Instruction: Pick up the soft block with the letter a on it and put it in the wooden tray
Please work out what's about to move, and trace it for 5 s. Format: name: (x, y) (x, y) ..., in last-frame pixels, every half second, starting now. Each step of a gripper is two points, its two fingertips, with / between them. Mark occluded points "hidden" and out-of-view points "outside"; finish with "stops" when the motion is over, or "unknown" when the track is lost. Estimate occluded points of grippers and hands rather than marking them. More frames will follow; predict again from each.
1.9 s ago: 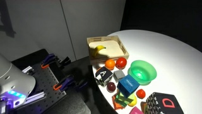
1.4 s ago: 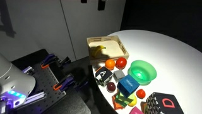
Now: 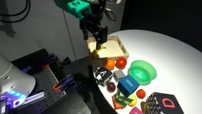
black soft block with letter A: (104, 76) (104, 76) (104, 76) (104, 76) (104, 76) (104, 76) (104, 77) (104, 78) (105, 76) (107, 69) (111, 57)
gripper: (98, 49)/(86, 40) (103, 61)/(91, 52) (103, 63)/(91, 54) (102, 66)/(91, 57) (103, 70)/(93, 62) (106, 74)/(97, 65) (109, 78)/(99, 70) (107, 81)/(100, 75) (106, 78)/(102, 74) (108, 69)/(105, 66) (111, 56)/(109, 54)

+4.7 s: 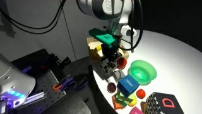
black soft block with letter A: (108, 65) (111, 53) (113, 51) (113, 50) (113, 49) (114, 45) (113, 41) (112, 40) (111, 40) (110, 42) (110, 42)
gripper: (109, 65)/(106, 63) (112, 53)/(110, 51) (113, 51)/(111, 49) (113, 51)/(111, 49) (114, 48)/(112, 47) (114, 44)/(112, 43) (114, 40)/(112, 39) (114, 38)/(112, 37) (118, 37)/(111, 33) (121, 33)/(113, 28) (120, 29)/(112, 24)

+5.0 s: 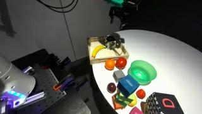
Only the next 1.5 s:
gripper: (120, 29)/(112, 24) (119, 23)/(109, 17) (118, 17)/(107, 12) (117, 10)/(104, 6)

